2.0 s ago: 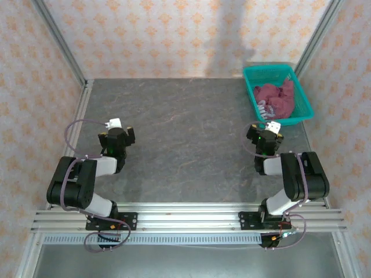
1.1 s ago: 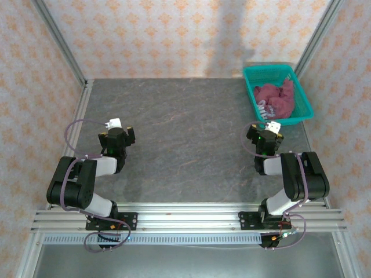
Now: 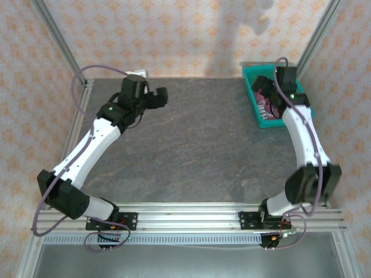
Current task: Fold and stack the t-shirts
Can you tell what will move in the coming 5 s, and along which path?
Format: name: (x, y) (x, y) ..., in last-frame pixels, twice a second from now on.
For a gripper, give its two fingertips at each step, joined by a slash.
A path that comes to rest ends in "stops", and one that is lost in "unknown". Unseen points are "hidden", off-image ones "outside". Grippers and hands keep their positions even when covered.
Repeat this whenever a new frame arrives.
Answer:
maroon t-shirt: (275, 100) (275, 100) (274, 101) (235, 93) (196, 85) (186, 128) (187, 148) (187, 148) (187, 148) (186, 145) (182, 127)
robot's left gripper: (138, 94)/(161, 92) (153, 97)/(176, 96) (120, 114)/(142, 107) (121, 115)/(143, 109) (94, 93)/(118, 82) (108, 131)/(130, 122) (137, 159)/(151, 151) (148, 166)/(158, 161) (156, 162)/(156, 162) (155, 160)/(155, 160) (152, 136)/(152, 136)
robot's right gripper: (259, 85)/(278, 96) (267, 95)/(281, 106) (270, 106)/(271, 106) (266, 70)/(267, 70) (217, 41)/(218, 41) (211, 130)/(221, 139) (213, 127)/(225, 133) (197, 129)/(209, 132) (179, 128)/(191, 128) (183, 129)/(187, 129) (182, 108)/(182, 108)

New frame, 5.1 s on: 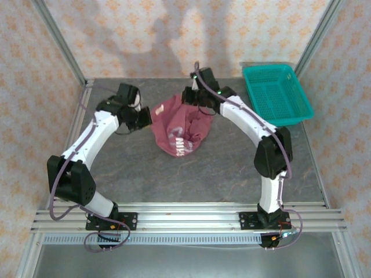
maroon t-shirt: (181, 124) (181, 74) (150, 102) (147, 111) (147, 111) (147, 111) (147, 111) (147, 111) (147, 111) (146, 112) (148, 115)
robot's left gripper: (150, 123)/(150, 123) (134, 38)/(134, 38) (125, 67)/(125, 67) (88, 129)/(102, 118) (133, 127)/(147, 119) (149, 127)/(158, 120) (152, 126)/(157, 122) (153, 122)/(153, 122) (151, 113)/(151, 113) (149, 106)/(149, 106) (134, 98)/(134, 98)
robot's right gripper: (184, 97)/(184, 97) (226, 22)/(226, 22) (202, 66)/(207, 69) (187, 117)/(197, 121) (188, 115)/(197, 120) (191, 118)/(200, 123) (192, 119)/(201, 124) (188, 115)/(196, 120) (187, 112)/(194, 118) (185, 108)/(191, 114) (186, 110)/(186, 111)

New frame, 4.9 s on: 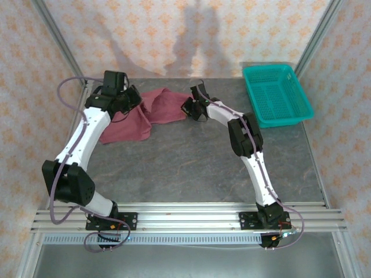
maroon t-shirt: (144, 115) (163, 116) (162, 122) (174, 132) (181, 138) (181, 138) (181, 138) (178, 122) (171, 94) (182, 90) (187, 75)
robot's left gripper: (138, 99)/(138, 99) (118, 99)/(118, 99) (115, 93)/(115, 93) (121, 126)/(121, 126) (122, 135)/(122, 135) (122, 136)/(122, 136) (122, 136)/(122, 136) (117, 111)/(117, 111) (80, 40)/(80, 40) (97, 16)/(97, 16) (101, 14)/(101, 14)
robot's right gripper: (183, 110)/(183, 111) (215, 95)/(215, 95) (222, 125)/(223, 125) (231, 137)/(242, 143) (226, 135)/(233, 139) (225, 134)/(231, 138) (228, 133)/(228, 133) (234, 101)/(234, 101) (266, 52)/(266, 52) (267, 35)/(267, 35) (262, 20)/(262, 20)

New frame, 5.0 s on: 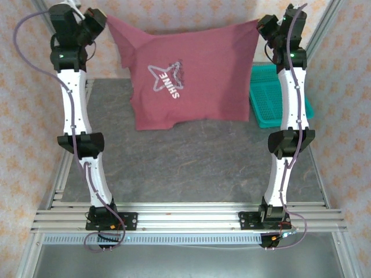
maroon t-shirt: (187, 75) (155, 59) (188, 106) (188, 107) (188, 107) (188, 107) (188, 107) (187, 120) (188, 132) (188, 137) (188, 137)
robot's left gripper: (101, 13)/(101, 13) (87, 19)/(87, 19) (108, 171)/(122, 154) (110, 145)/(125, 129) (135, 142)/(146, 133) (141, 149)/(151, 143) (148, 146)/(148, 146) (138, 161)/(138, 161) (135, 173)/(135, 173) (133, 180)/(133, 180) (130, 175)/(130, 175)
robot's right gripper: (262, 19)/(262, 19) (260, 45)/(260, 45) (251, 143)/(259, 155) (251, 125)/(262, 139) (244, 134)/(253, 143) (242, 132)/(249, 139) (246, 136)/(246, 136) (250, 144)/(250, 144) (252, 165)/(253, 165) (254, 170)/(254, 170) (256, 164)/(256, 164)

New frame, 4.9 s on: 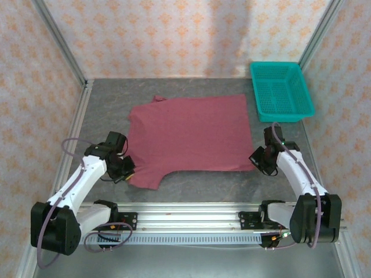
maroon t-shirt: (188, 137) (188, 134) (188, 130) (188, 128) (187, 127) (187, 125) stops
robot's left gripper: (131, 175)/(131, 175) (129, 165)/(129, 165) (128, 156)/(128, 156) (129, 151)/(129, 151) (132, 144)/(132, 144) (134, 130)/(140, 128) (121, 133)/(133, 125) (127, 143)/(135, 137) (132, 134)/(133, 134) (132, 127)/(133, 126) (127, 124)/(136, 117)
robot's right gripper: (256, 165)/(256, 165) (256, 158)/(256, 158) (254, 149)/(254, 149) (252, 145)/(253, 145) (251, 140)/(251, 140) (244, 133)/(255, 138) (233, 122)/(248, 130) (223, 136)/(238, 144) (222, 138)/(236, 146) (219, 140)/(234, 148) (218, 142)/(232, 149)

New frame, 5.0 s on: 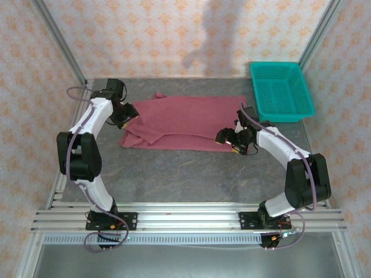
robot's left gripper: (126, 124)/(135, 118) (137, 137)/(145, 131) (138, 138)/(144, 132) (140, 133)/(140, 133) (144, 119)/(144, 119) (152, 117)/(152, 117) (152, 114)/(160, 109) (140, 116)/(150, 107) (153, 125)/(157, 121) (165, 112)/(165, 112) (149, 118)/(160, 109)

